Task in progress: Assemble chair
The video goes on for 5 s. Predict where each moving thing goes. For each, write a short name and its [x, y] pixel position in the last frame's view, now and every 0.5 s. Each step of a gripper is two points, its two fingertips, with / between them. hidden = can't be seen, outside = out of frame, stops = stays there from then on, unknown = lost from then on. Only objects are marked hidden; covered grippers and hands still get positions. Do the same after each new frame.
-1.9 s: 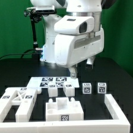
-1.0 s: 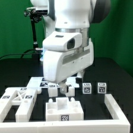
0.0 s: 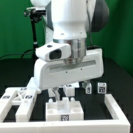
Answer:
white chair seat: [64, 111] [64, 111] [64, 111] [64, 112] [63, 112] [74, 113] [84, 115] [90, 115] stops
robot gripper: [59, 102]/[85, 93] [63, 107]/[90, 103] [65, 112]/[92, 109] [72, 112]/[85, 110] [76, 111]/[82, 111] [87, 114]/[93, 113] [98, 116]/[104, 115] [102, 117]/[110, 116] [95, 117]/[111, 116] [81, 94]/[109, 90] [75, 88]/[101, 85]

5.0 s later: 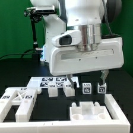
robot gripper: [75, 88]/[101, 85] [66, 90]/[90, 87] [62, 90]/[87, 87] [60, 89]/[84, 87] [59, 89]/[81, 87] [58, 87]/[79, 85] [59, 88]/[79, 86] [60, 88]/[77, 87] [63, 89]/[74, 88] [64, 87]/[74, 86] [66, 83]/[76, 82]

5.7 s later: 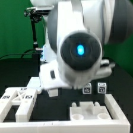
white chair leg: hidden hidden [76, 78] [82, 83] [93, 91] [99, 96] [102, 99] [105, 102] [106, 103] stops
robot gripper: [68, 78]/[79, 76] [68, 77]/[81, 75] [69, 76]/[82, 74] [75, 78]/[90, 76] [86, 82]/[101, 80] [92, 86]/[107, 84] [95, 90]/[110, 88] [98, 94]/[113, 92] [97, 96]/[118, 93] [94, 95]/[122, 91] [91, 91]/[121, 87]

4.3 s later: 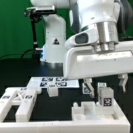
white chair seat: [92, 115] [92, 115] [92, 115] [92, 115] [92, 115] [92, 115] [91, 115] [91, 115] [96, 114] stops
white chair leg: [106, 103] [106, 103] [106, 103] [106, 103] [106, 103] [106, 103] [105, 103] [104, 103] [109, 103] stops
robot gripper: [95, 97]/[122, 92] [92, 93]/[122, 89] [91, 92]/[121, 88] [92, 95]/[120, 90] [91, 96]/[119, 91] [92, 98]/[122, 95] [95, 99]/[116, 96] [96, 99]/[112, 96] [101, 96]/[116, 98] [102, 94]/[116, 99] [97, 94]/[123, 100]

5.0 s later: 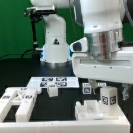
robot gripper: [97, 94]/[123, 100] [95, 97]/[127, 96] [97, 97]/[123, 96] [100, 98]/[120, 95] [102, 98]/[118, 96] [100, 96]/[120, 98] [99, 95]/[121, 101] [97, 96]/[125, 100] [96, 98]/[126, 97] [100, 99]/[122, 94] [103, 99]/[120, 95]

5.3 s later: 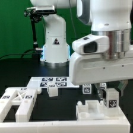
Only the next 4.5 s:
robot gripper: [104, 99]/[119, 96] [103, 96]/[118, 100] [103, 94]/[116, 101] [97, 95]/[124, 102] [96, 98]/[129, 99] [97, 101]/[127, 96] [100, 100]/[123, 97] [103, 99]/[119, 100] [103, 97]/[117, 102] [101, 95]/[121, 103]

